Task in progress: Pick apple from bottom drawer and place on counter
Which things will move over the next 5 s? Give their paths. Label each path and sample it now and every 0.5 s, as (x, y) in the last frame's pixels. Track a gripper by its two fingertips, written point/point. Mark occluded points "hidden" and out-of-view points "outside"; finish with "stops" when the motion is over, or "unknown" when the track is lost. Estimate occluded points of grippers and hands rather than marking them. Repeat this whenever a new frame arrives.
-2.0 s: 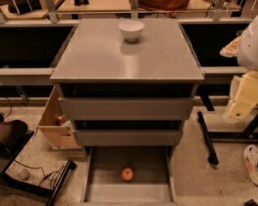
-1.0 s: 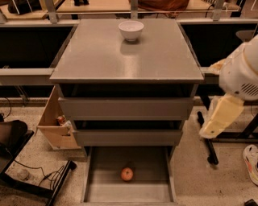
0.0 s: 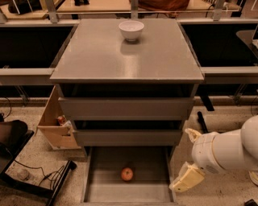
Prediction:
white gripper with yellow fingers: (186, 130)/(172, 188) (179, 131)/(164, 185) (173, 132)/(157, 182) (166, 135)/(150, 180) (159, 140)/(144, 180) (153, 144)/(139, 181) (149, 146)/(137, 183) (141, 153)/(134, 187) (137, 157)/(131, 189) (135, 158)/(128, 187) (133, 158)/(126, 187)

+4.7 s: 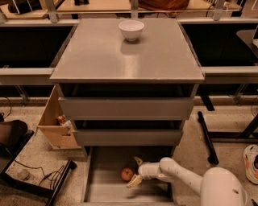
red apple: (127, 174) (127, 174) (126, 174) (125, 175) (124, 177) (128, 173) (132, 168) (149, 167) (156, 175) (159, 176) (160, 148)
white gripper with yellow fingers: (135, 157)/(127, 186) (133, 158)/(125, 187) (128, 162)/(122, 187) (123, 167)/(120, 186) (121, 170)/(119, 184) (126, 165)/(123, 179) (130, 160)/(127, 175) (147, 158)/(142, 174) (153, 163)/(148, 183) (154, 162)/(149, 185) (155, 135)/(147, 157)

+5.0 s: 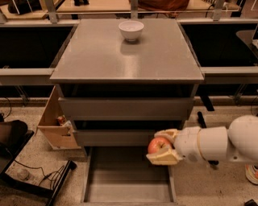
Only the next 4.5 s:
red apple: (160, 148) (162, 126) (163, 113) (167, 95) (167, 70) (162, 58) (158, 58) (154, 60) (155, 59) (155, 57)
white gripper with yellow fingers: (155, 135)/(147, 157) (159, 112)/(147, 130) (161, 99)/(149, 116) (165, 83)/(152, 97) (164, 59)/(153, 70) (159, 48)/(150, 56) (154, 49)/(146, 54) (150, 51)/(143, 56) stops

